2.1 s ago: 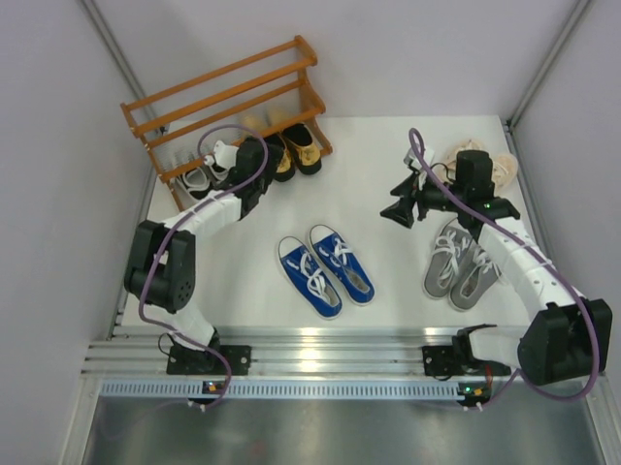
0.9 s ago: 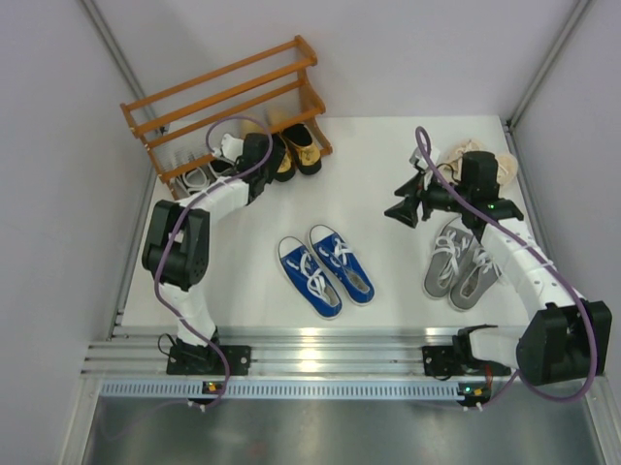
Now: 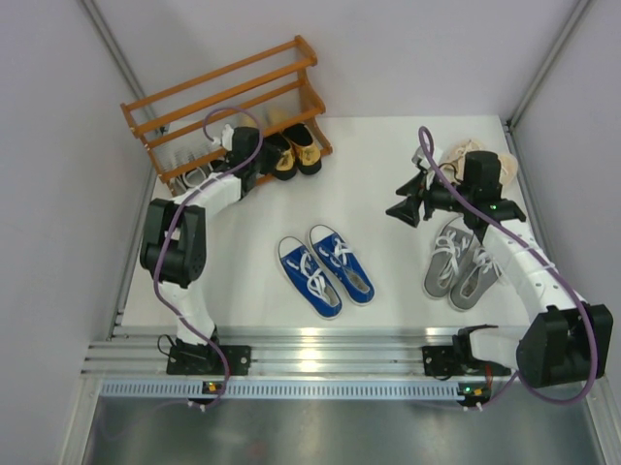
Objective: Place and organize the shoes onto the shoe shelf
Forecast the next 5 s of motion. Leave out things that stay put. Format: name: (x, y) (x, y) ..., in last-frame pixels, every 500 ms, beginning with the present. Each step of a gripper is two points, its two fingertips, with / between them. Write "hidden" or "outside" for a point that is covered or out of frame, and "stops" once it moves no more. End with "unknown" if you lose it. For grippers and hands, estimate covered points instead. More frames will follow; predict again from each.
left gripper: (281, 150)/(275, 162) (283, 150)/(277, 161) (286, 154)/(279, 164) (289, 159)/(282, 170) (288, 143)/(282, 159) (302, 141)/(289, 155) (305, 144)/(293, 158) (306, 147)/(295, 159) (299, 147)/(291, 157) (297, 148)/(289, 158) (293, 150)/(285, 159)

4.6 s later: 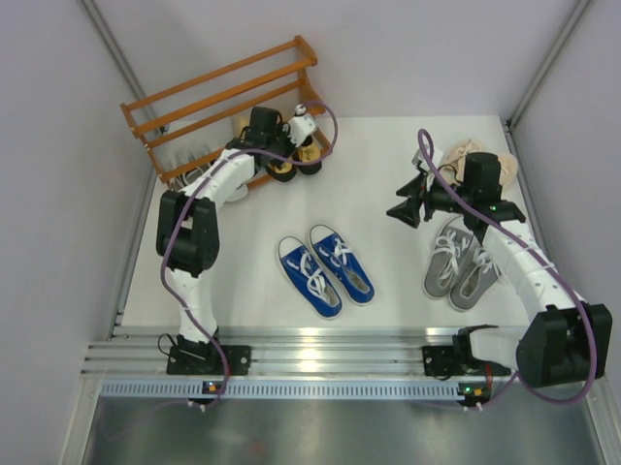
left gripper: (296, 148)/(288, 158) (292, 150)/(284, 159) (288, 150)/(281, 159) (290, 150)/(281, 160) (300, 147)/(287, 162) (323, 144)/(308, 162) (336, 148)/(321, 163) (331, 151)/(318, 164) (324, 155)/(315, 166) stops

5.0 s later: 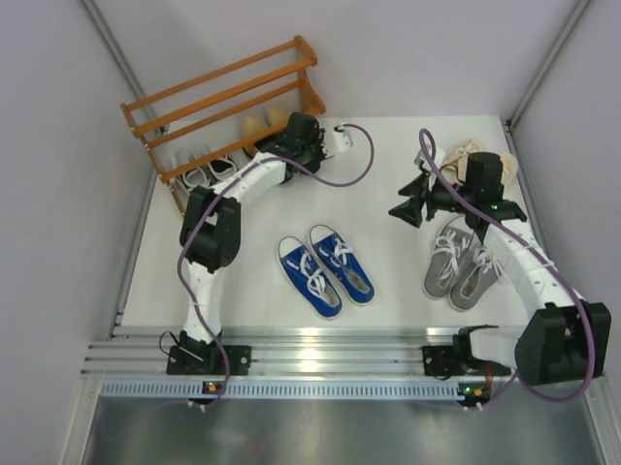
left gripper: (324, 156)/(314, 167) (326, 157)/(313, 168) (326, 154)/(311, 167) (321, 145)/(301, 167) (300, 167)/(286, 199) (279, 237)/(263, 264) (285, 265)/(269, 282) (285, 266)/(274, 279) (286, 267)/(278, 277) (284, 265)/(278, 275) (288, 263)/(283, 274)
right gripper: (398, 193)/(388, 212) (398, 193)/(389, 212) (398, 193)/(389, 212) (401, 192)/(391, 212) (402, 199)/(393, 226) (380, 237)/(379, 274) (377, 255)/(376, 290) (379, 257)/(378, 291) (381, 259)/(379, 292) (385, 264)/(383, 297) (362, 265)/(370, 297)

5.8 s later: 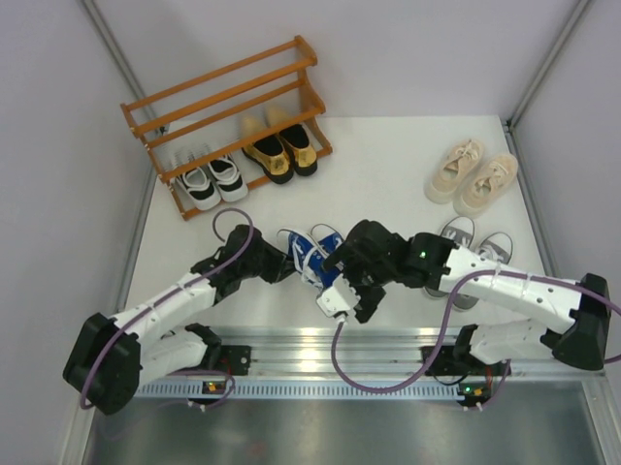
blue sneaker: (312, 263) (318, 262) (325, 261) (333, 260) (341, 254) (337, 192) (315, 161) (293, 136) (275, 126) (263, 116) (260, 113)
left gripper: (294, 260)/(293, 271) (301, 258)/(300, 271) (306, 253)/(299, 266) (310, 246)/(296, 261) (308, 237)/(287, 251) (284, 247)/(266, 268) (276, 251)/(257, 277) (267, 249)/(249, 280) (262, 249)/(247, 281) (260, 252)/(246, 285) (258, 253)/(245, 286)
right gripper: (324, 265)/(347, 295) (318, 273)/(340, 292) (322, 272)/(341, 287) (331, 266)/(345, 280) (340, 256)/(350, 269) (336, 195)/(341, 208) (317, 164)/(322, 177) (297, 140)/(303, 154) (279, 131)/(283, 145) (269, 127)/(272, 140) (268, 126)/(270, 140)

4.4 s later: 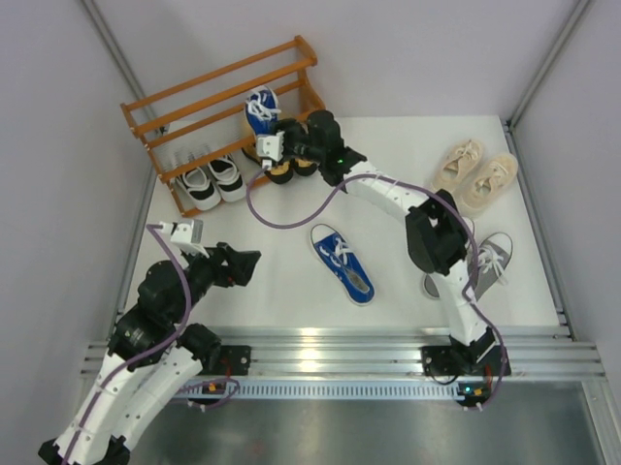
right gripper: (270, 127)/(273, 140) (268, 127)/(270, 140) (271, 124)/(272, 141) (275, 121)/(275, 142) (279, 117)/(278, 144) (290, 110)/(288, 150) (293, 122)/(293, 157) (291, 134)/(297, 163) (285, 136)/(295, 156) (281, 132)/(289, 144) (278, 129)/(286, 142)

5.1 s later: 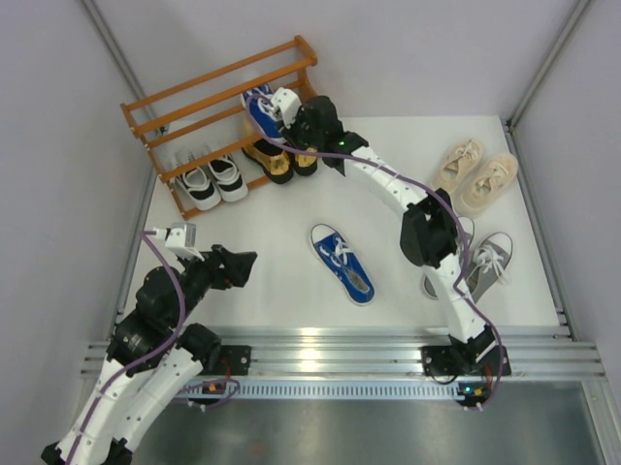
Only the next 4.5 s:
left gripper: (257, 254)/(244, 287) (257, 254)/(244, 287) (266, 259)/(249, 290) (278, 264)/(257, 293) (288, 266)/(264, 292) (290, 265)/(265, 291) (295, 266)/(269, 290) (303, 268)/(275, 289) (307, 265)/(280, 284) (304, 266)/(286, 279)
right gripper: (278, 129)/(285, 141) (277, 135)/(289, 148) (319, 194)/(342, 203) (355, 251)/(382, 256) (359, 277)/(380, 279) (353, 276)/(368, 276) (356, 271)/(366, 272) (356, 267)/(366, 268) stops

